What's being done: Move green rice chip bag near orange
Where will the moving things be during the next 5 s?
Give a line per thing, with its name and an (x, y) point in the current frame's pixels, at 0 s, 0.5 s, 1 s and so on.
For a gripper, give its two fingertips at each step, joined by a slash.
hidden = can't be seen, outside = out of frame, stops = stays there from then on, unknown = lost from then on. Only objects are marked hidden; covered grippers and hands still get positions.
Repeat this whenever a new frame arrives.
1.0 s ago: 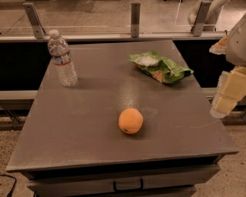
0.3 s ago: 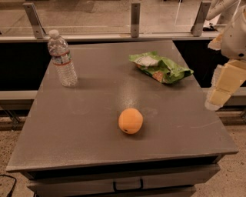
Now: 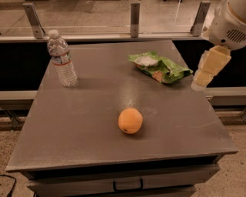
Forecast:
green rice chip bag: (161, 67) (161, 67) (161, 67) (161, 67) (160, 67) (160, 66) (162, 65) (160, 72) (153, 80) (144, 89) (141, 94)
robot gripper with yellow fingers: (197, 88)/(203, 36) (184, 76)/(197, 35) (175, 74)/(190, 38) (168, 79)/(184, 48) (165, 82)/(180, 52) (165, 82)/(177, 57) (167, 79)/(172, 69) (168, 84)/(171, 75) (165, 91)/(168, 81) (160, 102)/(163, 90) (161, 108)/(163, 95)

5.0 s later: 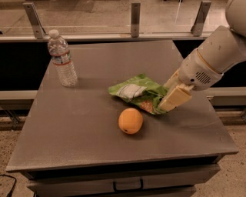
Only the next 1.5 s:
green rice chip bag: (141, 94) (143, 96) (145, 101) (146, 105)
robot gripper with yellow fingers: (161, 108)/(163, 95) (162, 111)/(165, 98) (165, 119)/(168, 88) (167, 125)/(171, 78)

